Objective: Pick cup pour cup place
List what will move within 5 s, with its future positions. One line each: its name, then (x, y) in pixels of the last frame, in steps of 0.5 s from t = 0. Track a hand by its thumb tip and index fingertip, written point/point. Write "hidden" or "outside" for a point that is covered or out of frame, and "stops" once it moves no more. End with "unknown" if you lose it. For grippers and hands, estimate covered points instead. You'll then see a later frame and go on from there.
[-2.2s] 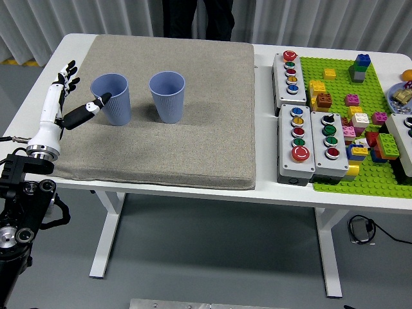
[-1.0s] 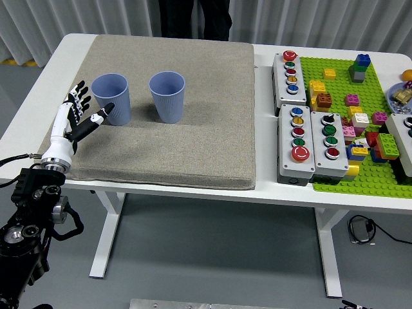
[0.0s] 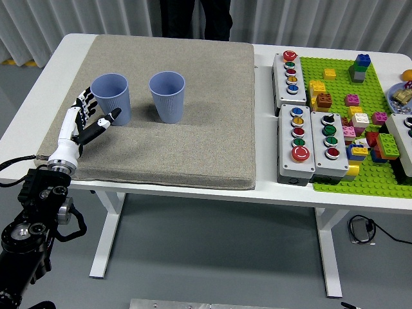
left robot hand: (120, 110)/(92, 86) (124, 114)/(94, 85) (125, 113)/(95, 84) (124, 109)/(95, 84) (131, 107)/(103, 84) (132, 106)/(106, 83) (132, 104)/(106, 82) (133, 103)/(106, 81) (133, 100)/(106, 79) (135, 97)/(107, 74) (133, 99)/(104, 77)
right robot hand: (344, 308)/(342, 303) (342, 308)/(342, 301) (339, 307)/(341, 299) (339, 307)/(341, 299) (338, 306)/(340, 300) stops

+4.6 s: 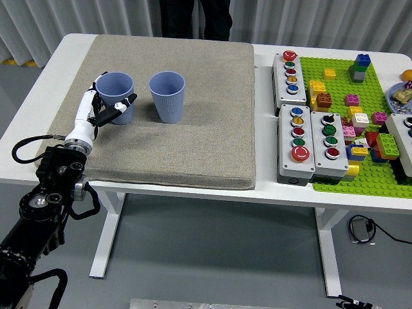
left robot hand: (135, 95)/(106, 73) (132, 100)/(104, 79) (131, 99)/(102, 77) (130, 100)/(102, 77) (131, 102)/(106, 80) (132, 100)/(107, 80) (132, 100)/(108, 80) (132, 101)/(109, 80) (131, 100)/(109, 81) (129, 97)/(108, 80) (129, 94)/(107, 77)

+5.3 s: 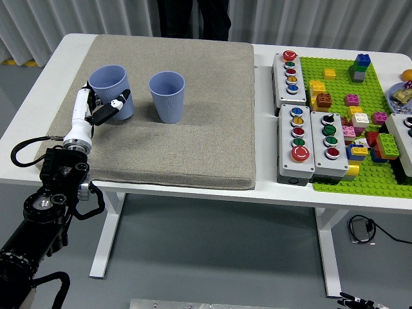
blue ribbed cup: (111, 91) (108, 89) (105, 84) (110, 76) (122, 69) (127, 67) (126, 66) (130, 61) (131, 63) stops
left robot hand: (129, 91)/(106, 75) (125, 90)/(102, 72) (124, 86)/(101, 67) (130, 82)/(104, 57) (141, 80)/(118, 47) (144, 82)/(125, 44) (142, 83)/(127, 43) (146, 79)/(132, 36) (146, 81)/(134, 38) stops
right robot hand: (338, 301)/(341, 294) (339, 304)/(341, 296) (340, 302)/(342, 295) (341, 301)/(344, 293) (343, 300)/(345, 293) (343, 302)/(346, 295) (345, 301)/(348, 293) (345, 300)/(348, 292) (344, 301)/(347, 294) (345, 306)/(347, 300) (346, 307)/(347, 301)

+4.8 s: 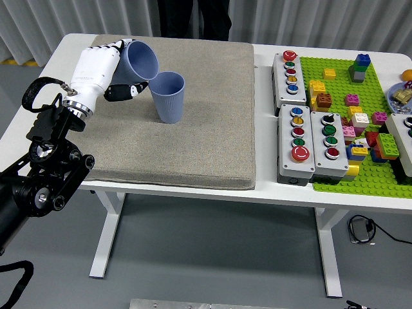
left robot hand: (147, 83)/(135, 40) (147, 84)/(136, 41) (146, 84)/(136, 41) (147, 83)/(139, 40) (147, 83)/(141, 39) (148, 83)/(143, 39) (148, 84)/(145, 40) (147, 82)/(144, 39) (145, 83)/(142, 40) (144, 84)/(141, 41) (151, 83)/(148, 39)

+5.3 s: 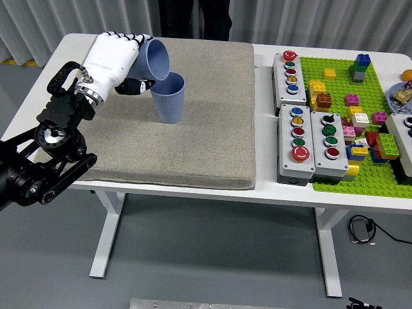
blue ribbed cup: (142, 60) (142, 64) (139, 67) (139, 64) (140, 63) (137, 64) (135, 64) stops
left robot hand: (154, 82)/(152, 38) (154, 87)/(152, 43) (150, 90)/(149, 46) (151, 86)/(150, 43) (151, 85)/(151, 42) (148, 86)/(148, 43) (146, 86)/(147, 44) stops

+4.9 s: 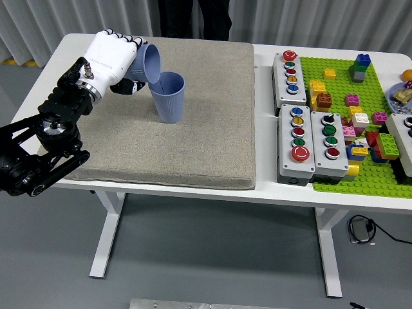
blue ribbed cup: (133, 62) (134, 61) (134, 62) (135, 64) (136, 66) (137, 65) (138, 64) (138, 64) (139, 65) (140, 68) (140, 62)
left robot hand: (144, 84)/(146, 42) (145, 82)/(147, 41) (145, 83)/(147, 42) (145, 85)/(148, 44) (146, 88)/(150, 47) (147, 87)/(151, 46) (148, 86)/(152, 44) (148, 86)/(152, 44) (149, 87)/(153, 45) (148, 89)/(153, 48) (150, 84)/(154, 42)

